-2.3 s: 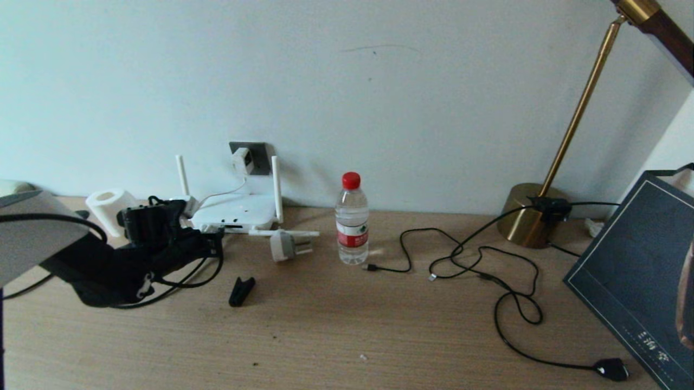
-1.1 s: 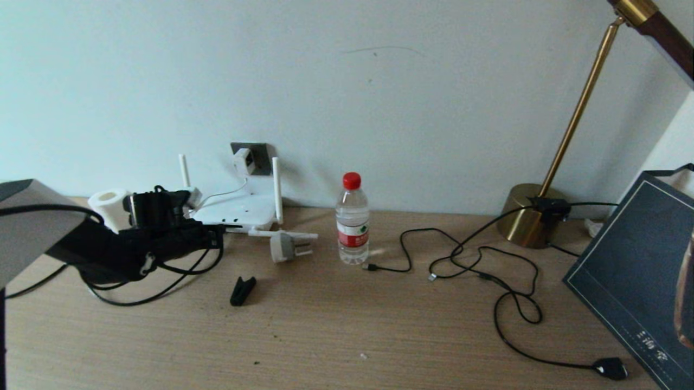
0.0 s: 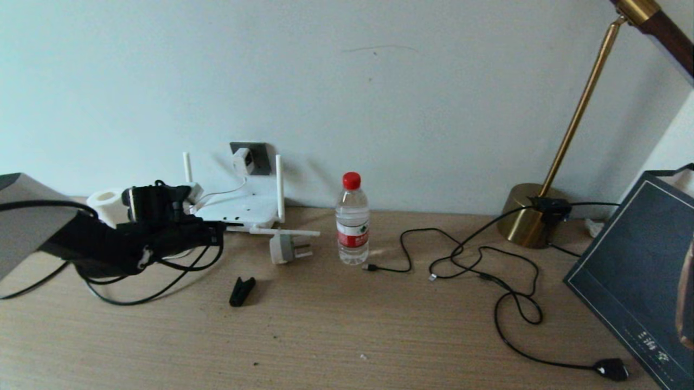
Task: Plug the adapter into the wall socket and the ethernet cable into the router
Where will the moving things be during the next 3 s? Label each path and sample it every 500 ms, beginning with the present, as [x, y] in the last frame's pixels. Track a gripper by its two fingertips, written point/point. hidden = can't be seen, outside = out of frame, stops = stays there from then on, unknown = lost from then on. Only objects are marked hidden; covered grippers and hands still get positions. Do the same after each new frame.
robot's left gripper: [212, 223]/[214, 223] [213, 224]/[215, 224] [202, 225]/[226, 226] [198, 227]/[231, 229] [205, 231]/[237, 234] [195, 212]/[196, 212] [112, 311]/[114, 311]

